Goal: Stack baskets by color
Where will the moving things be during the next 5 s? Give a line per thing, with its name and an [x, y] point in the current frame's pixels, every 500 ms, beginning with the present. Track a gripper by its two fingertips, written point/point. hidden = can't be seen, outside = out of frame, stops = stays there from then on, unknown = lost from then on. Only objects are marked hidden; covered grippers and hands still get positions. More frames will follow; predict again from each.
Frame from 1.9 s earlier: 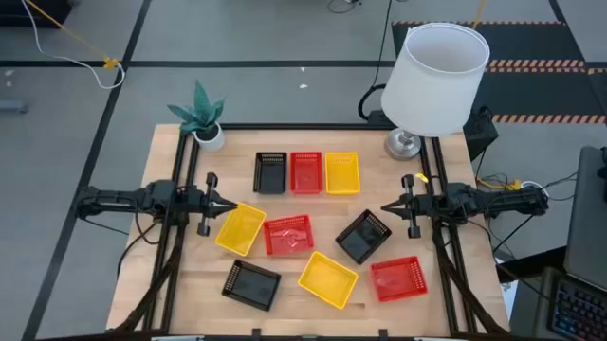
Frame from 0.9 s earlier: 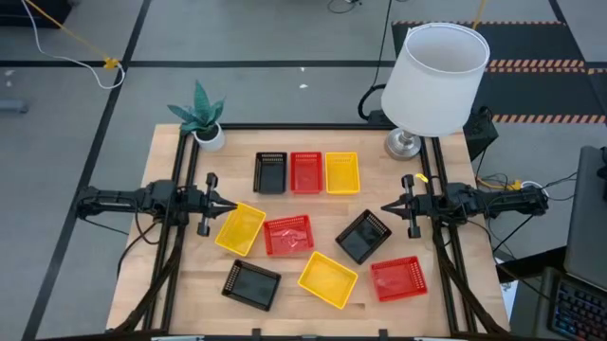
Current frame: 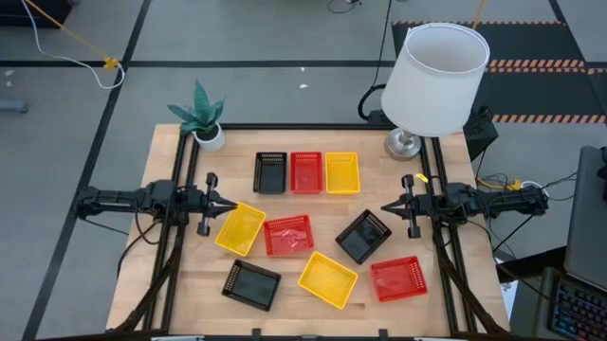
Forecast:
robot's left gripper: [237, 207]/[237, 209] [237, 207]/[237, 209] [237, 207]/[237, 209] [237, 207]/[237, 209] [237, 207]/[237, 209] [237, 206]/[237, 209] [237, 206]/[237, 209] [235, 202]/[234, 204] [220, 188]/[220, 191] [223, 184]/[223, 186] [254, 203]/[254, 205]
robot's right gripper: [381, 210]/[381, 210] [381, 210]/[381, 210] [381, 209]/[381, 209] [384, 208]/[384, 208] [398, 193]/[398, 193] [407, 177]/[407, 177] [403, 169]/[403, 169] [393, 172]/[393, 172] [383, 178]/[383, 178] [370, 186]/[370, 186] [362, 206]/[362, 206]

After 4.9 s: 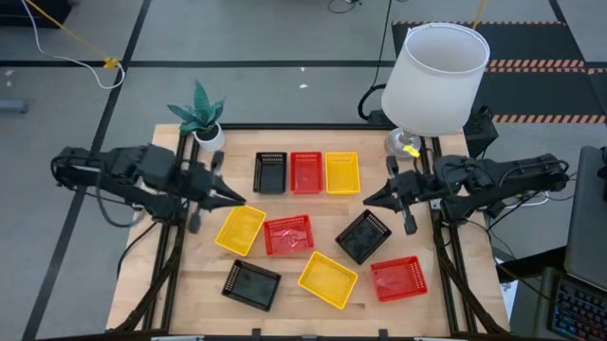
robot's left gripper: [248, 201]/[247, 204] [270, 209]/[269, 212] [270, 208]/[269, 210] [270, 207]/[269, 210] [272, 195]/[272, 198] [273, 189]/[272, 192] [272, 190]/[272, 192] [272, 190]/[272, 192] [272, 190]/[272, 193] [271, 193]/[271, 195] [271, 196]/[271, 198]
robot's right gripper: [363, 204]/[363, 204] [361, 198]/[361, 198] [349, 206]/[349, 206] [354, 216]/[354, 216] [353, 230]/[353, 227] [364, 259]/[365, 255] [382, 291]/[382, 287] [357, 303]/[356, 298] [347, 300]/[342, 290] [348, 297]/[343, 290] [348, 294]/[345, 290]

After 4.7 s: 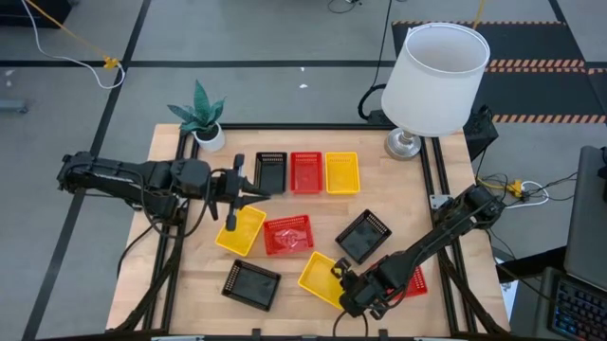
yellow plastic basket: [327, 279] [328, 279] [327, 280] [325, 270] [327, 245] [333, 209] [340, 173] [343, 165] stops
robot's right gripper: [348, 296]/[343, 290] [347, 292]/[346, 292] [347, 295]/[347, 295] [342, 290]/[342, 290] [343, 270]/[343, 270] [348, 231]/[348, 231] [346, 196]/[346, 196] [345, 185]/[345, 184] [337, 191]/[337, 191] [343, 182]/[343, 182] [343, 180]/[343, 180]

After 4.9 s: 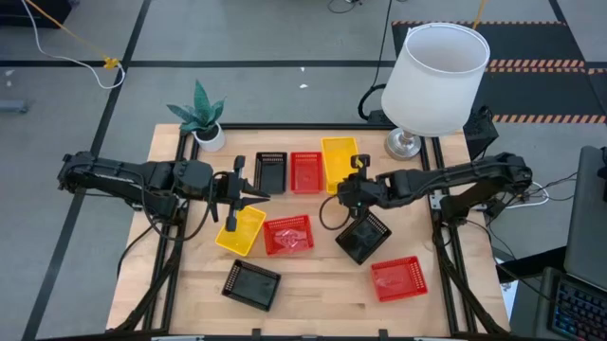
robot's left gripper: [270, 197]/[270, 199] [270, 197]/[270, 199] [270, 197]/[270, 199] [270, 197]/[270, 199] [270, 197]/[270, 199] [270, 197]/[270, 199] [270, 197]/[270, 199] [270, 198]/[270, 200] [273, 216]/[272, 218] [274, 238]/[270, 247] [269, 242]/[261, 250]
robot's right gripper: [343, 179]/[343, 179] [342, 181]/[342, 180] [341, 182]/[341, 182] [343, 184]/[343, 184] [342, 184]/[342, 184] [344, 185]/[345, 183] [343, 186]/[344, 181] [340, 190]/[341, 183] [340, 200]/[340, 192] [346, 202]/[346, 194] [345, 202]/[345, 194]

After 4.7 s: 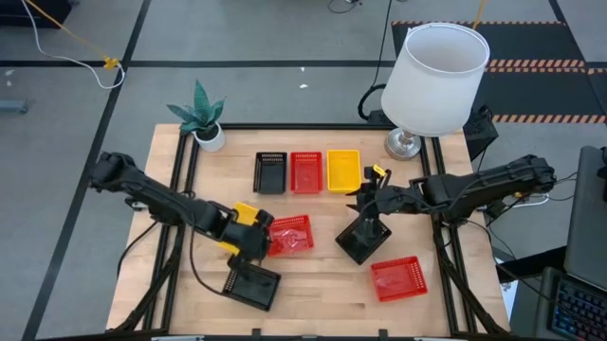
red plastic basket: [288, 235] [289, 232] [289, 229] [296, 221] [312, 207] [316, 177] [312, 156] [307, 145] [302, 151] [304, 158] [310, 164]
robot's left gripper: [272, 243]/[265, 253] [271, 238]/[262, 246] [269, 239]/[265, 243] [278, 241]/[278, 241] [297, 225]/[296, 226] [306, 202]/[306, 203] [313, 173]/[313, 174] [307, 166]/[307, 167] [306, 173]/[306, 174] [304, 178]/[305, 179] [312, 179]/[312, 180]
robot's right gripper: [346, 202]/[346, 194] [345, 202]/[345, 194] [345, 203]/[345, 194] [345, 203]/[345, 194] [348, 202]/[348, 194] [364, 197]/[365, 188] [373, 193]/[374, 185] stops

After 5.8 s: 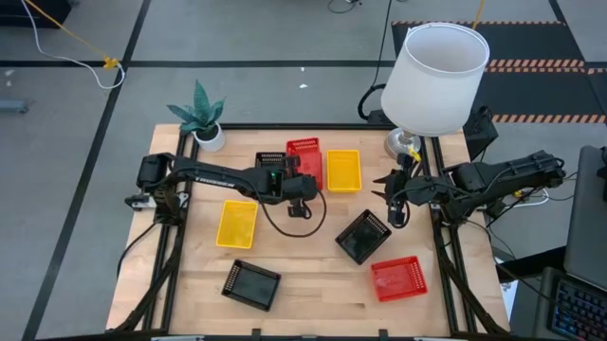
robot's left gripper: [306, 181]/[306, 182] [305, 183]/[306, 184] [304, 182]/[304, 184] [306, 183]/[306, 186] [309, 179]/[310, 186] [308, 183]/[309, 191] [283, 206]/[283, 215] [257, 248]/[254, 258] [246, 261]/[244, 270] [248, 258]/[246, 267] [254, 255]/[253, 265]
robot's right gripper: [371, 191]/[373, 183] [371, 191]/[373, 183] [371, 191]/[373, 183] [371, 191]/[373, 183] [371, 191]/[373, 183] [371, 192]/[373, 183] [367, 195]/[369, 186] [363, 200]/[365, 191] [363, 235]/[362, 227] [374, 260]/[372, 252] [377, 254]/[375, 246]

